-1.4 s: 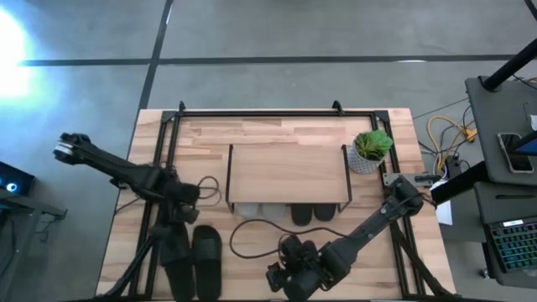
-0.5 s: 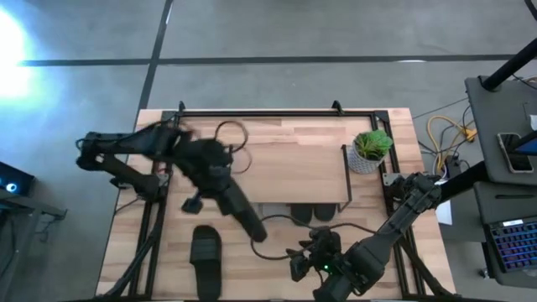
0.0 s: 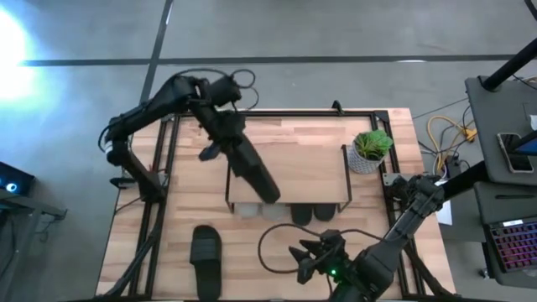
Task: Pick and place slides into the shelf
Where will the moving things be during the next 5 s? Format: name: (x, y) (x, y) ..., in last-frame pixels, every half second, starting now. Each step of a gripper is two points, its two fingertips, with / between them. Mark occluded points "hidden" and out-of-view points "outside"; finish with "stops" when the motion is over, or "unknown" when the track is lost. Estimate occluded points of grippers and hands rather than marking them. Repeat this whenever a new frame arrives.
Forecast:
robot's left gripper: (238, 160)/(238, 160) (252, 158)/(252, 158) (247, 159)/(247, 159) (241, 162)/(241, 162) (237, 170)/(237, 170) (247, 163)/(245, 166) (248, 154)/(246, 160) (242, 136)/(241, 143) (224, 145)/(224, 152) (237, 145)/(237, 151) (245, 150)/(244, 156)
robot's right gripper: (290, 248)/(300, 242) (291, 217)/(302, 214) (303, 187)/(303, 187) (281, 196)/(281, 196) (268, 194)/(268, 194) (266, 199)/(266, 199) (270, 203)/(270, 203) (270, 199)/(270, 199) (286, 192)/(286, 192) stops

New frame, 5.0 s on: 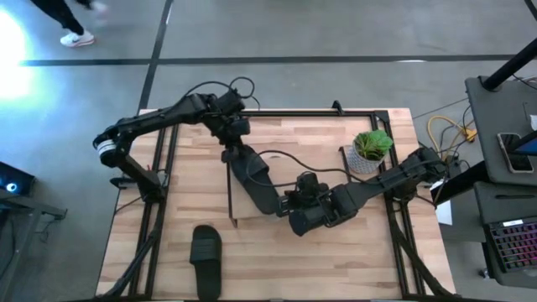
black slide sandal: (255, 180) (255, 180) (256, 180) (257, 180) (259, 182) (260, 183) (261, 183) (261, 184) (266, 185) stops
robot's left gripper: (245, 150)/(244, 156) (252, 139)/(252, 145) (230, 138)/(232, 145) (235, 140)/(236, 147) (252, 137)/(253, 143) (232, 139)/(233, 146) (234, 164)/(233, 171) (238, 169)/(237, 176) (248, 167)/(247, 174) (243, 177)/(243, 184) (249, 181)/(248, 188)
robot's right gripper: (286, 191)/(286, 191) (291, 191)/(291, 191) (295, 192)/(296, 192) (296, 193)/(296, 193) (296, 193)/(296, 193) (298, 197)/(298, 197) (297, 199)/(297, 199) (297, 201)/(297, 201) (297, 201)/(297, 201) (293, 199)/(293, 199) (286, 189)/(286, 189)

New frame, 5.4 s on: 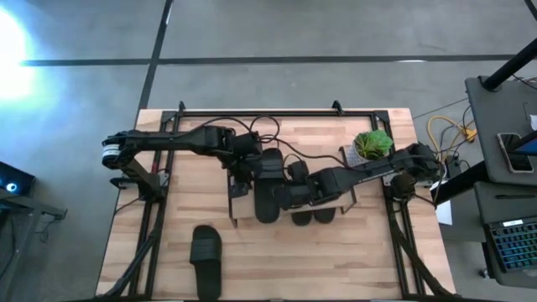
black slide sandal: (268, 185) (270, 184) (272, 182) (272, 182) (271, 182) (271, 182) (272, 180) (272, 175) stops
robot's left gripper: (252, 181)/(252, 188) (254, 181)/(253, 188) (256, 178)/(255, 185) (244, 177)/(243, 185) (248, 212)/(246, 221) (244, 226)/(243, 233) (246, 230)/(246, 230) (242, 216)/(242, 216) (242, 224)/(242, 224) (210, 244)/(210, 244) (198, 249)/(197, 260)
robot's right gripper: (285, 185)/(285, 185) (285, 179)/(285, 179) (292, 181)/(292, 181) (300, 190)/(300, 190) (306, 202)/(306, 202) (309, 204)/(309, 204) (310, 206)/(310, 206) (317, 207)/(317, 207) (317, 210)/(317, 210) (321, 241)/(321, 241) (309, 274)/(313, 272)

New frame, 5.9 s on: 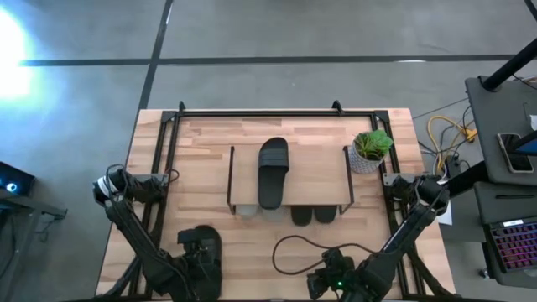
black slide sandal: (206, 263) (209, 250) (212, 238) (249, 202) (284, 180) (309, 164) (304, 165) (299, 170) (308, 171) stops
robot's left gripper: (205, 252)/(206, 265) (205, 244)/(205, 248) (207, 225)/(207, 225) (250, 179)/(250, 179) (282, 158)/(282, 158) (306, 144)/(306, 144) (304, 146)/(304, 146) (302, 152)/(302, 155) (305, 155)/(305, 161) (297, 159)/(296, 169) (251, 166)/(251, 167)
robot's right gripper: (308, 276)/(316, 272) (309, 274)/(317, 270) (306, 265)/(311, 261) (308, 243)/(311, 239) (327, 223)/(329, 219) (332, 213)/(334, 209) (335, 208)/(337, 204) (335, 208)/(337, 204) (335, 208)/(337, 204) (335, 208)/(337, 204) (317, 198)/(317, 198)

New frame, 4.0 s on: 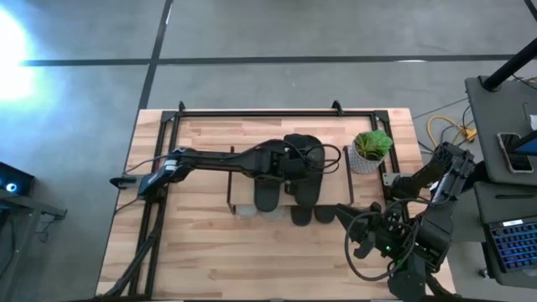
robot's left gripper: (305, 155)/(305, 161) (297, 159)/(296, 169) (251, 166)/(251, 167) (242, 168)/(242, 168) (246, 160)/(246, 160) (250, 166)/(250, 166) (258, 168)/(258, 168) (261, 168)/(261, 168) (258, 167)/(258, 167) (248, 162)/(248, 162) (240, 194)/(240, 194)
robot's right gripper: (335, 208)/(337, 204) (335, 208)/(337, 204) (317, 198)/(317, 198) (334, 174)/(334, 174) (336, 163)/(337, 163) (329, 164)/(329, 164) (321, 160)/(321, 160) (328, 161)/(328, 161) (331, 159)/(332, 159) (315, 163)/(315, 163) (315, 218)/(315, 217)

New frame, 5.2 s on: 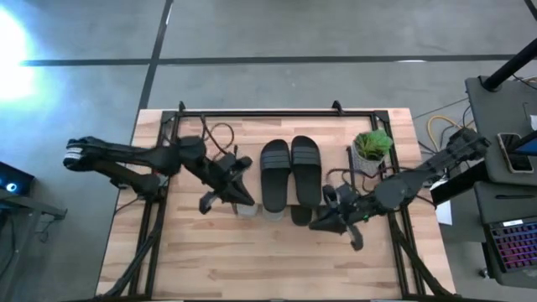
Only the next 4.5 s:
robot's left gripper: (251, 201)/(251, 201) (231, 166)/(231, 166) (211, 154)/(211, 154) (209, 169)/(209, 169) (212, 179)/(212, 179) stops
robot's right gripper: (308, 227)/(308, 227) (336, 191)/(336, 191) (349, 183)/(349, 182) (356, 181)/(356, 181) (346, 187)/(346, 187) (344, 193)/(344, 193) stops

